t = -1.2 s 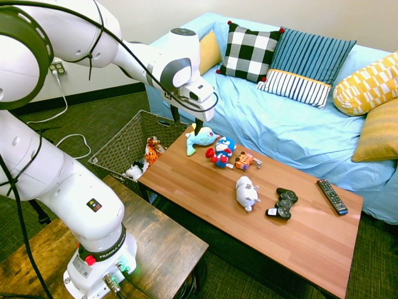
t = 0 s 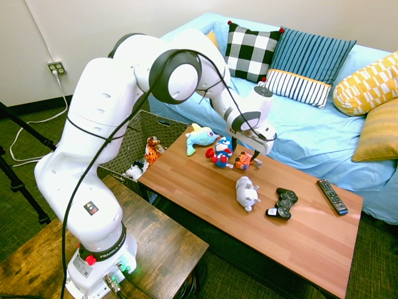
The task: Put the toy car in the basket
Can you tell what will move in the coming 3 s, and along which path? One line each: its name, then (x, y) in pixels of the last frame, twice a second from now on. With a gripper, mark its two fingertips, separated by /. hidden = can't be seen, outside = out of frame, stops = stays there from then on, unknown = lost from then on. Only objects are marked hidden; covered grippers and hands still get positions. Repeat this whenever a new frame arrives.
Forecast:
orange toy car: (246, 161) (246, 161) (246, 161) (219, 144) (186, 123) (109, 128) (133, 158)
gripper: (250, 160)/(235, 151) (253, 165)/(238, 157) (251, 164)/(240, 158) (251, 155)/(241, 150) (191, 123)/(180, 120) (112, 126)/(102, 126) (125, 117)/(114, 116)

